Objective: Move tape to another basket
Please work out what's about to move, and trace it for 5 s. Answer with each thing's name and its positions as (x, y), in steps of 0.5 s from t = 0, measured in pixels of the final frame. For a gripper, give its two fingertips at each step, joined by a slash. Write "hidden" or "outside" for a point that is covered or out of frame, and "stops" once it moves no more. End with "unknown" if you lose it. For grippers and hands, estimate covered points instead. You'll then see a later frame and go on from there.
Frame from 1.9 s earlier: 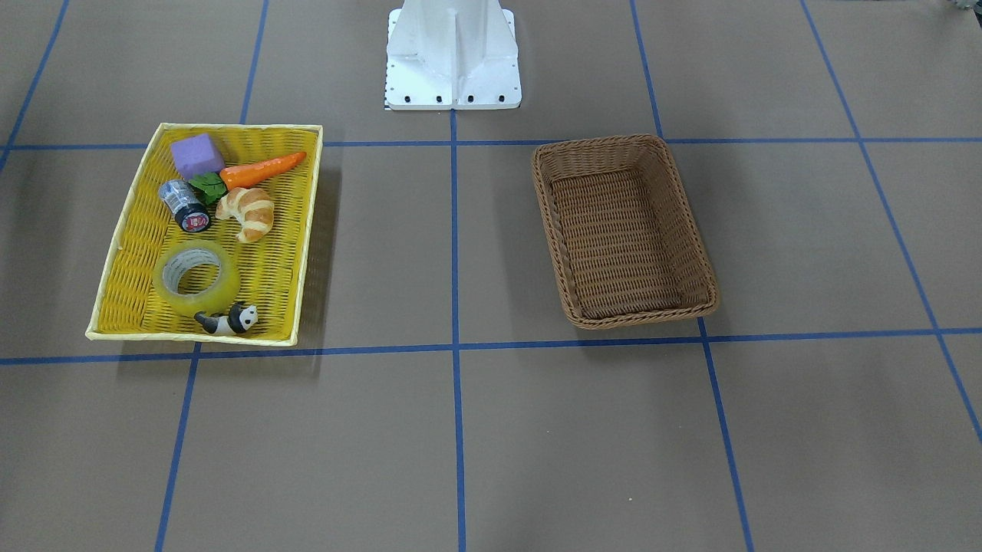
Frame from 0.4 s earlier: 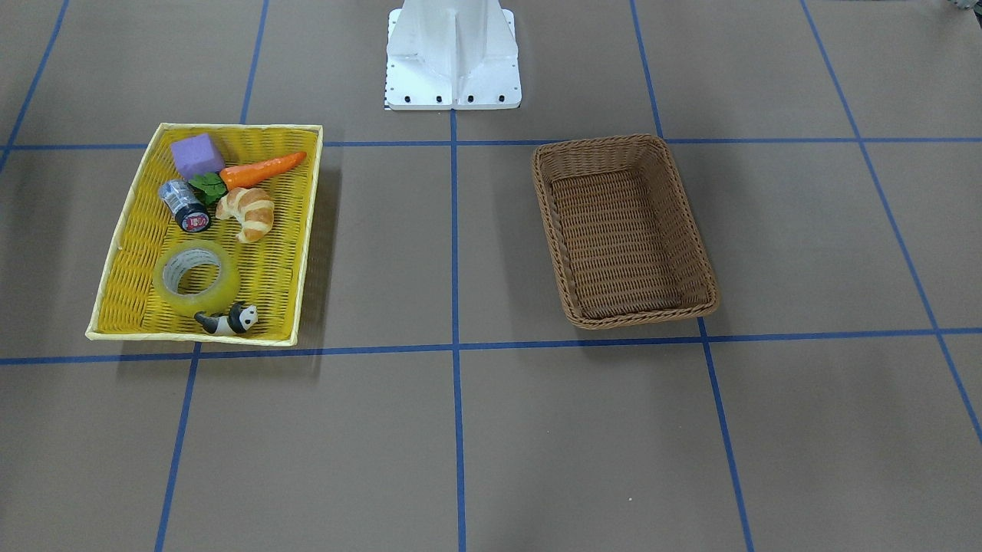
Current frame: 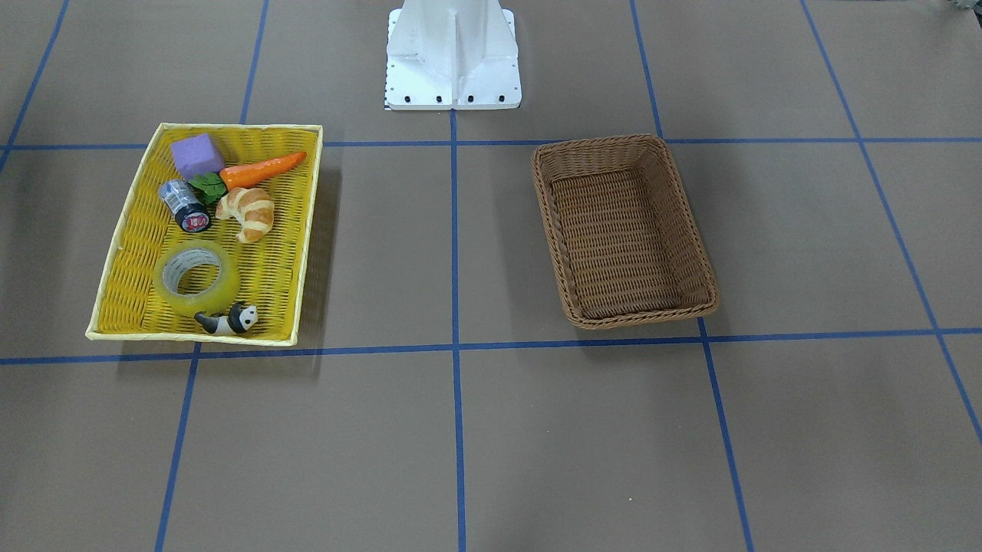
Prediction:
yellow tape roll: (196, 278) (196, 278) (196, 278) (196, 278) (196, 278) (196, 278) (196, 278) (211, 271) (237, 258) (263, 246) (316, 206)
robot's left gripper: outside outside outside outside outside outside outside outside outside outside (959, 243)/(914, 234)
robot's right gripper: outside outside (5, 299)/outside (111, 271)/(48, 307) (169, 263)/(115, 298) (184, 267)/(132, 300) (192, 269)/(146, 299) (170, 287)/(158, 295) (152, 282)/(139, 290) (222, 268)/(208, 275) (305, 233)/(293, 241)

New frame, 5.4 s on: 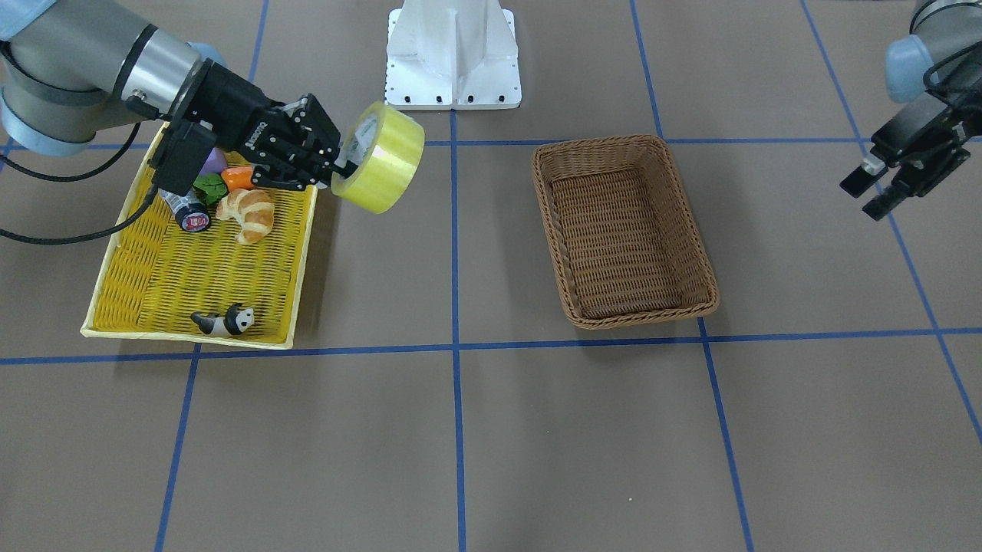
yellow tape roll: (377, 156) (430, 99) (460, 67) (470, 61) (479, 56) (488, 51) (491, 43) (499, 52) (516, 79) (579, 155) (632, 201)
robot's left gripper: (869, 216)/(846, 193) (713, 149)/(712, 107) (572, 82)/(579, 29) (522, 60)/(527, 9) (510, 52)/(512, 3) (498, 42)/(498, 10) (487, 27)/(487, 15) (491, 20)/(490, 8) (509, 66)/(508, 56) (576, 154)/(568, 149) (613, 193)/(603, 190)
robot's right gripper: (365, 184)/(356, 194) (424, 128)/(417, 139) (454, 99)/(447, 111) (469, 80)/(463, 93) (475, 74)/(469, 87) (481, 64)/(467, 92) (480, 50)/(456, 98) (423, 66)/(398, 116) (312, 126)/(284, 172) (182, 213)/(144, 256) (68, 291)/(5, 329)

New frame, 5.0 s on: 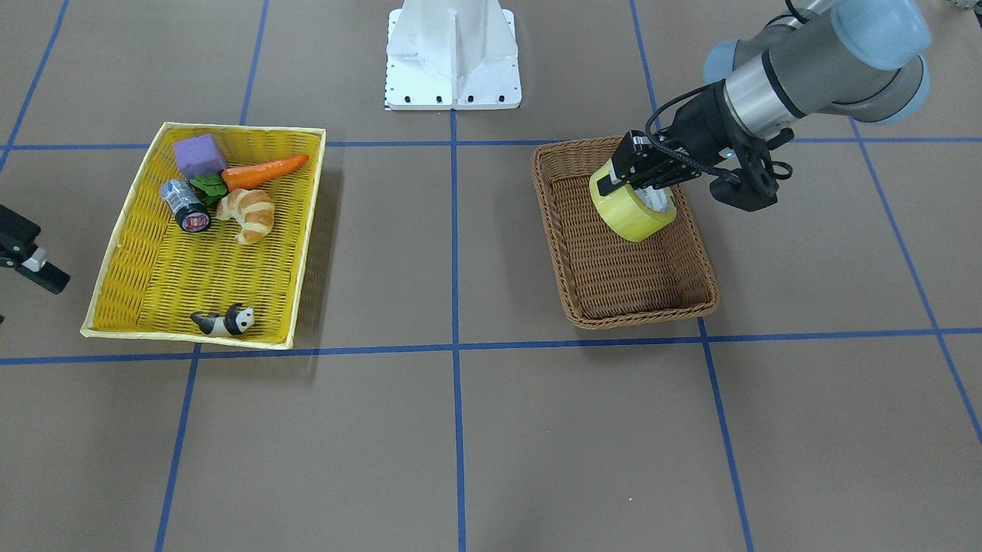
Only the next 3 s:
yellow tape roll: (632, 201) (623, 212) (615, 223) (609, 230) stops
robot's left gripper: (613, 192)/(602, 189) (619, 213)/(608, 211) (610, 218)/(598, 217) (617, 219)/(586, 216) (713, 217)/(653, 208) (962, 235)/(887, 224) outside
robot's right gripper: (69, 290)/(8, 328) (7, 325)/outside outside outside outside outside outside

